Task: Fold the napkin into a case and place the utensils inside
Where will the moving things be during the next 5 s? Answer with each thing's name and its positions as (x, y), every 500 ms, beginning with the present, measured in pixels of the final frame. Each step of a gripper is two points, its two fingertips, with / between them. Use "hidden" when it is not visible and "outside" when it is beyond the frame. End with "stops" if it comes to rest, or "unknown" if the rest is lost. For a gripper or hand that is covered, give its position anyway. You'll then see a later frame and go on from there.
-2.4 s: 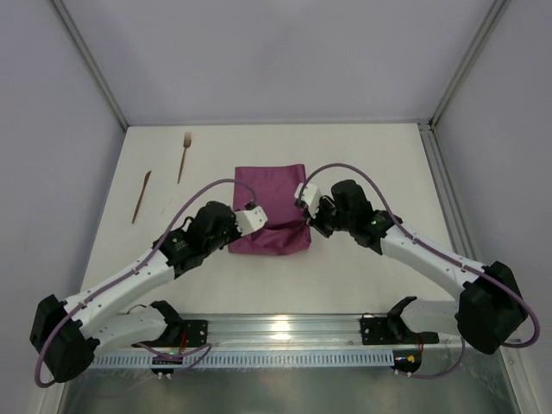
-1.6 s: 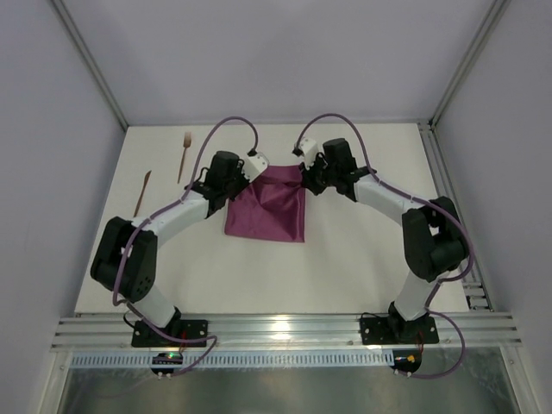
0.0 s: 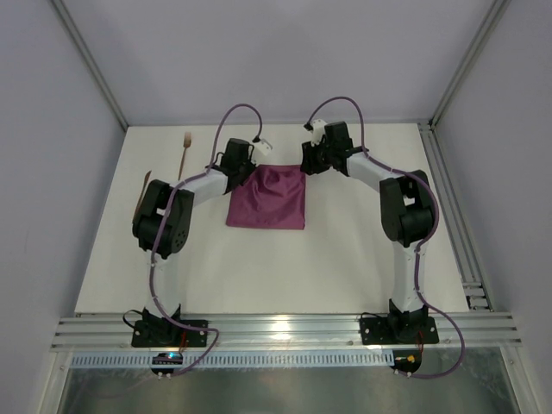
purple cloth napkin: (268, 198) (267, 197) (267, 197) (268, 197) (266, 208) (259, 240) stops
robot's left gripper: (240, 171)/(240, 171) (234, 160)/(243, 167) (220, 200)/(233, 210) (224, 218)/(231, 222) (230, 228)/(230, 228) (209, 269)/(216, 282) (198, 213)/(209, 219) (211, 212)/(221, 215) (219, 213)/(225, 216) (226, 215)/(228, 216) (223, 216)/(229, 219)
robot's right gripper: (301, 170)/(307, 168) (301, 196)/(312, 196) (296, 224)/(306, 224) (299, 224)/(300, 224) (299, 231)/(299, 231) (295, 274)/(303, 273) (294, 211)/(301, 210) (290, 214)/(296, 212) (287, 213)/(293, 212) (287, 213)/(291, 212) (288, 213)/(288, 212)

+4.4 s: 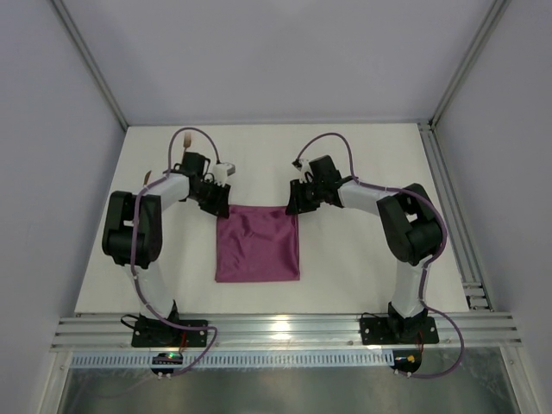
purple cloth napkin: (258, 244) (258, 244) (258, 244) (258, 244) (258, 243) (259, 237) (260, 236) (259, 232) (258, 229) (261, 224) (263, 223)
robot's left gripper: (225, 215)/(229, 216) (223, 216)/(229, 219) (221, 216)/(227, 219) (223, 216)/(227, 218) (225, 214)/(225, 214) (225, 202)/(225, 202) (227, 202)/(227, 202) (230, 196)/(230, 196) (231, 190)/(231, 190) (231, 188)/(232, 188) (226, 188)/(234, 192)
robot's right gripper: (286, 213)/(292, 212) (288, 213)/(288, 212) (288, 212)/(289, 212) (288, 212)/(289, 212) (288, 211)/(288, 211) (293, 203)/(293, 203) (295, 204)/(295, 204) (296, 203)/(296, 203) (297, 200)/(297, 200) (299, 194)/(299, 194) (300, 191)/(306, 192)

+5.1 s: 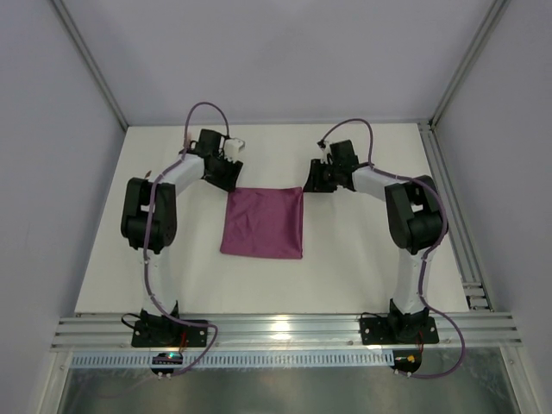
robot's left gripper: (223, 184)/(235, 190) (228, 207)/(233, 210) (229, 222)/(230, 223) (230, 219)/(233, 221) (230, 219)/(233, 221) (230, 219)/(233, 221) (232, 205)/(237, 209) (229, 237)/(234, 241) (227, 240)/(232, 244) (228, 237)/(232, 241) (228, 243)/(232, 247)
robot's right gripper: (304, 191)/(311, 191) (292, 206)/(292, 206) (298, 212)/(298, 212) (307, 207)/(307, 207) (291, 190)/(291, 190) (303, 190)/(303, 190) (305, 184)/(305, 184) (298, 229)/(298, 229) (303, 232)/(303, 232) (281, 229)/(281, 229) (300, 244)/(300, 244)

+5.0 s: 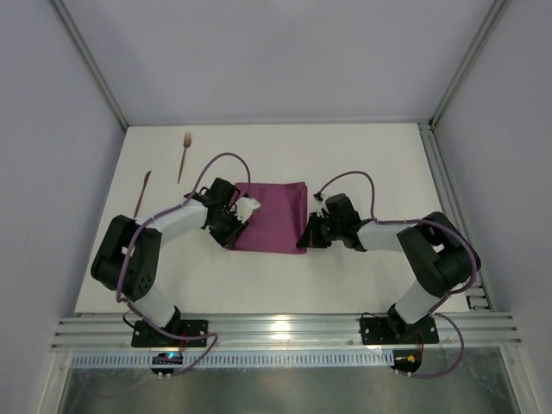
purple cloth napkin: (270, 217) (270, 217) (270, 217) (271, 216) (271, 216) (270, 216) (268, 219) (267, 232) (270, 249) stops
robot's left gripper: (228, 243)/(232, 247) (228, 243)/(232, 247) (229, 242)/(233, 246) (230, 240)/(233, 245) (229, 240)/(233, 245) (227, 241)/(231, 246) (225, 239)/(230, 246) (207, 232)/(215, 240) (205, 248)/(212, 256) (202, 243)/(211, 250) (201, 244)/(210, 251)
robot's right gripper: (298, 245)/(298, 245) (304, 242)/(304, 242) (294, 211)/(294, 211) (308, 207)/(308, 207) (305, 189)/(314, 193) (304, 188)/(312, 191) (305, 191)/(306, 191) (318, 223)/(318, 223) (322, 244)/(331, 248) (284, 170)/(290, 167) (270, 200)/(274, 197)

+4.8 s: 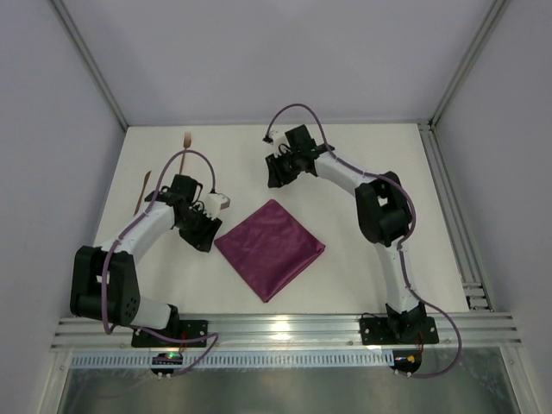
robot's left gripper: (201, 243)/(210, 250) (201, 244)/(210, 251) (201, 245)/(210, 252) (201, 245)/(210, 252) (201, 245)/(210, 252) (200, 245)/(209, 252) (199, 245)/(208, 252) (200, 244)/(209, 250) (204, 242)/(212, 249) (218, 240)/(224, 247) (216, 240)/(220, 246)
robot's right gripper: (269, 187)/(274, 184) (269, 201)/(272, 198) (267, 203)/(269, 200) (268, 203)/(268, 203) (267, 204)/(267, 204) (264, 246)/(264, 246) (264, 277)/(264, 277) (258, 287)/(258, 287) (260, 289)/(260, 289) (263, 292)/(263, 292) (264, 294)/(264, 294)

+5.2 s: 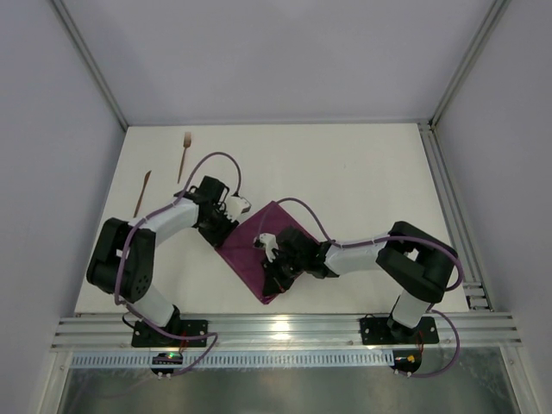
robot's left gripper: (216, 240)/(221, 245) (211, 241)/(216, 248) (214, 247)/(215, 249) (216, 246)/(216, 246) (217, 244)/(217, 244) (210, 237)/(215, 243) (213, 228)/(218, 236) (260, 273)/(260, 284) (269, 287)/(266, 299) (274, 286)/(267, 310) (276, 292)/(269, 310)
robot's right gripper: (264, 294)/(264, 294) (263, 293)/(263, 293) (262, 293)/(262, 293) (262, 292)/(262, 292) (260, 294)/(260, 294) (256, 296)/(260, 291) (263, 264)/(265, 262) (302, 255)/(302, 255) (311, 254)/(311, 254) (313, 243)/(314, 243) (316, 245)/(318, 244)

